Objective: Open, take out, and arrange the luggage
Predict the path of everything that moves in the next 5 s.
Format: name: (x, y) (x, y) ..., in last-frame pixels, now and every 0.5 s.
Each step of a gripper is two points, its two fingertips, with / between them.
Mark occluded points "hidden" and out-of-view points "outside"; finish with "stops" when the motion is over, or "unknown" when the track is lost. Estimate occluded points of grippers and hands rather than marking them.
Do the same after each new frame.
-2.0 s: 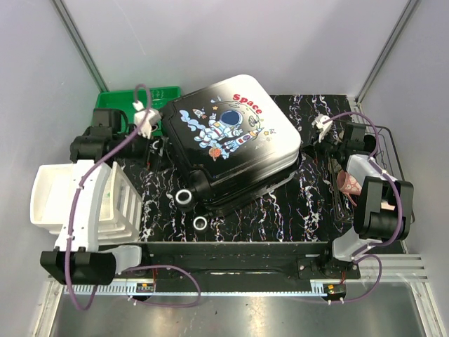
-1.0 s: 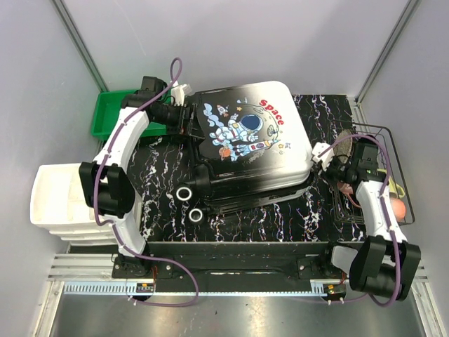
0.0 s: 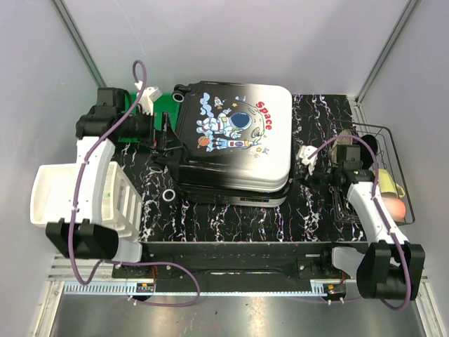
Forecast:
space-print suitcase: (234, 144) (234, 144) (234, 144) (234, 144) (234, 144) (234, 144) (234, 144) (234, 144) (239, 150) (241, 155) (241, 155)
robot's left gripper: (165, 139)/(183, 144) (157, 147)/(173, 155) (157, 151)/(172, 162) (158, 151)/(171, 164) (160, 149)/(169, 169) (161, 153)/(169, 172) (156, 154)/(165, 173) (163, 115)/(179, 122) (194, 121)/(206, 125) (186, 108)/(203, 115) (155, 139)/(175, 130)
robot's right gripper: (293, 179)/(293, 179) (297, 165)/(297, 165) (297, 169)/(297, 169) (296, 170)/(296, 170) (292, 174)/(293, 169) (291, 171)/(291, 171) (293, 157)/(293, 157) (291, 154)/(291, 154) (294, 177)/(294, 177) (286, 196)/(286, 196) (285, 196)/(285, 196)

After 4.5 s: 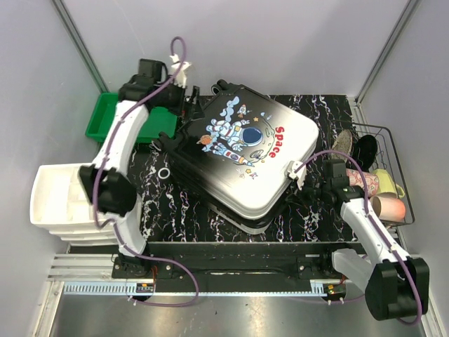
space-print suitcase: (241, 155) (241, 155) (241, 155) (241, 154) (239, 151) (238, 150) (237, 146) (240, 161) (237, 167) stops
robot's left gripper: (187, 108)/(204, 115) (155, 138)/(175, 130) (162, 145)/(178, 130) (164, 141)/(172, 131) (159, 142)/(167, 133) (158, 140)/(167, 132) (160, 135)/(169, 127) (168, 124)/(180, 119) (154, 118)/(172, 113) (154, 167)/(165, 163) (166, 166)/(171, 165)
robot's right gripper: (286, 196)/(286, 196) (285, 196)/(285, 196) (284, 196)/(284, 196) (283, 196)/(283, 196) (299, 173)/(299, 173) (311, 144)/(311, 144) (306, 137)/(306, 137) (309, 176)/(309, 176) (299, 207)/(299, 207) stops

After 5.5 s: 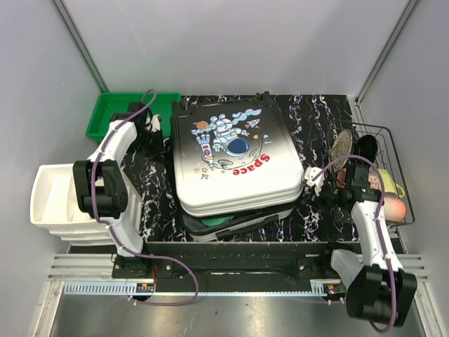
space-print suitcase: (236, 165) (236, 157) (237, 152) (233, 159) stops
robot's left gripper: (167, 163)/(167, 163) (169, 156)/(169, 156) (170, 153)/(170, 153) (169, 150)/(171, 150) (153, 134)/(167, 133) (156, 142)/(170, 141) (156, 150)/(171, 147) (157, 156)/(171, 153) (157, 156)/(171, 154) (158, 158)/(172, 156) (167, 159)/(171, 158)
robot's right gripper: (304, 198)/(304, 198) (304, 183)/(304, 183) (303, 169)/(303, 169) (294, 191)/(294, 191) (305, 209)/(306, 189) (295, 210)/(300, 195) (291, 197)/(294, 193) (294, 192)/(294, 192) (291, 199)/(294, 191) (292, 194)/(292, 194) (292, 193)/(292, 193)

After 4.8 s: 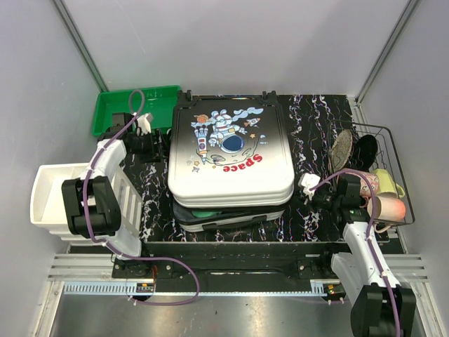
space-print suitcase: (230, 161) (231, 160) (233, 159) (230, 160) (227, 162) (228, 161) (232, 157) (234, 154) (234, 152) stops
robot's left gripper: (161, 160)/(173, 157) (168, 159)/(168, 159) (169, 159)/(169, 159) (171, 159)/(172, 159) (158, 152)/(172, 149) (142, 138)/(158, 135) (148, 138)/(162, 136) (144, 125)/(159, 124) (151, 90)/(167, 83) (174, 101)/(182, 96) (160, 122)/(169, 116)
robot's right gripper: (291, 193)/(291, 193) (296, 188)/(296, 188) (294, 176)/(294, 176) (292, 165)/(292, 165) (290, 177)/(290, 177) (283, 201)/(283, 201) (288, 187)/(288, 187) (307, 136)/(320, 127) (299, 158)/(315, 158) (294, 178)/(310, 188) (296, 184)/(297, 186)

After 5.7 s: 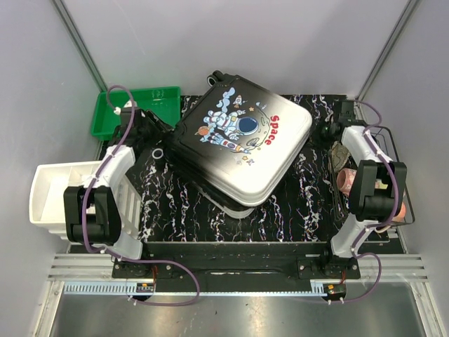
space-print suitcase: (238, 143) (241, 141) (244, 140) (246, 139) (248, 132) (250, 126) (250, 126) (252, 126) (261, 124) (269, 121) (269, 121)
robot's left gripper: (164, 138)/(173, 129) (168, 147)/(185, 137) (172, 129)/(184, 125) (178, 143)/(188, 139) (178, 159)/(191, 153) (169, 135)/(181, 146) (176, 130)/(190, 131) (196, 141)/(199, 140) (211, 130)/(214, 128) (193, 123)/(206, 120) (204, 129)/(209, 147)
robot's right gripper: (303, 144)/(304, 145) (303, 110)/(320, 110) (259, 176)/(267, 162) (222, 207)/(222, 198) (251, 198)/(252, 193) (266, 180)/(269, 174) (262, 172)/(268, 161) (281, 169)/(294, 157) (295, 167)/(308, 157) (289, 167)/(303, 155) (286, 174)/(299, 159)

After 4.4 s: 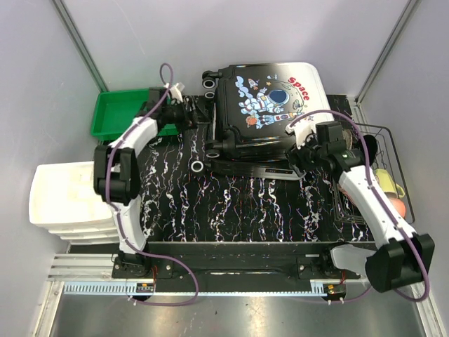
space-print suitcase: (269, 121) (269, 121) (269, 121) (270, 120) (271, 116) (271, 115) (270, 110) (272, 98) (275, 96) (278, 95) (273, 93)
robot's left gripper: (197, 126)/(209, 121) (200, 127)/(207, 143) (214, 144)/(216, 159) (216, 137)/(219, 145) (213, 93)/(216, 96) (210, 83)/(213, 84) (204, 77)/(208, 77) (198, 123)/(206, 137) (228, 166)/(227, 175) (243, 182)/(243, 183) (250, 186)/(250, 187)
robot's right gripper: (291, 167)/(304, 155) (286, 173)/(299, 158) (287, 178)/(300, 163) (290, 187)/(302, 170) (287, 157)/(302, 135) (280, 133)/(289, 113) (285, 75)/(285, 75) (292, 34)/(292, 34) (290, 17)/(290, 17) (298, 8)/(298, 8) (301, 9)/outside

